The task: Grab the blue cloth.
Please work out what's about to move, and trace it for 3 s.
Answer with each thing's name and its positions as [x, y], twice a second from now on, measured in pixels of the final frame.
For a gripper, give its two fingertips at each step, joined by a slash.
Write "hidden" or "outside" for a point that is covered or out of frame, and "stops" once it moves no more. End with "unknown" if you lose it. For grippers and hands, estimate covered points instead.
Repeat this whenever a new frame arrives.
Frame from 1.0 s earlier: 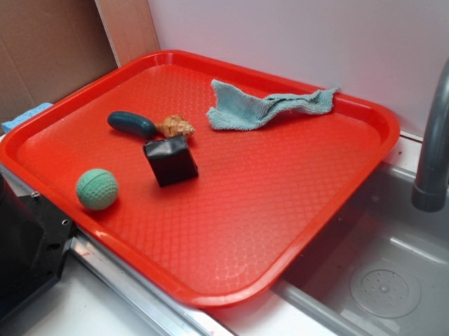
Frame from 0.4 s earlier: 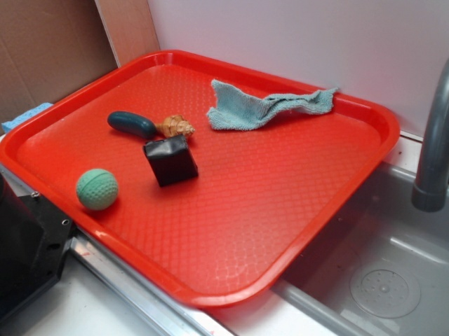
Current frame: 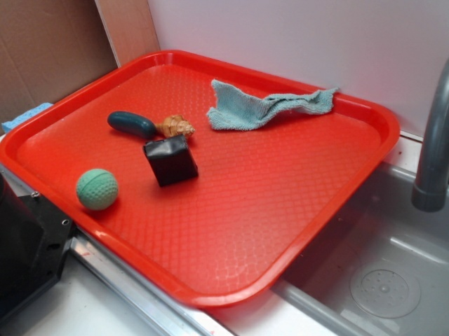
light blue cloth: [264, 107] [264, 107] [264, 107] [264, 106] [265, 105] [246, 93] [193, 54]
robot's right gripper: outside/[43, 3] [76, 20]/[120, 29] [163, 47]/[202, 59] [228, 84]/[258, 96] [259, 114]/[280, 125] [261, 125]/[271, 132] [209, 65]/[220, 68]

